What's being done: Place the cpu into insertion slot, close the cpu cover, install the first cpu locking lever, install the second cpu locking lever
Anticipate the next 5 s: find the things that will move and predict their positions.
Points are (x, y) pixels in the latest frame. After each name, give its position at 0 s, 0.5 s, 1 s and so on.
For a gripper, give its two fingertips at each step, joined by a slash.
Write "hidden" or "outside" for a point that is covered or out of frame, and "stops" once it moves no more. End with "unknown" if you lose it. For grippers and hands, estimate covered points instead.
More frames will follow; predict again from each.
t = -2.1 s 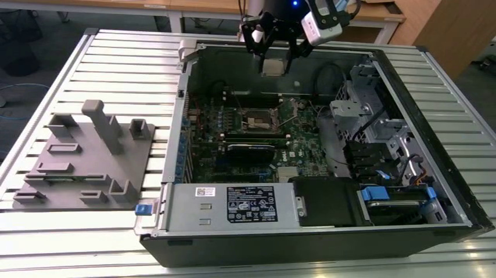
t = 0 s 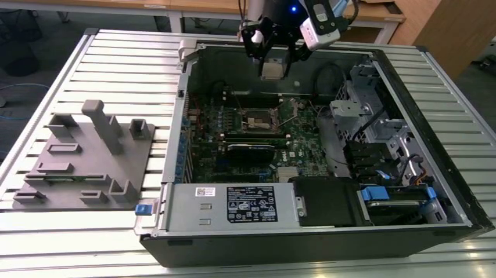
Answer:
square silver CPU: (272, 71) (272, 73) (271, 75) (271, 77) (271, 77) (271, 78) (270, 79) stops
gripper: (282, 81)/(261, 80) (282, 83)/(261, 82) (281, 85)/(260, 84) (281, 86)/(260, 85) (281, 87)/(260, 86) (280, 88)/(260, 87) (280, 88)/(259, 87) stops

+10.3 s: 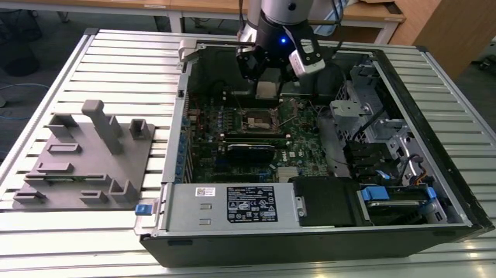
gripper: (276, 99)/(256, 98) (274, 101)/(255, 101) (273, 104)/(254, 103) (273, 105)/(254, 104) stops

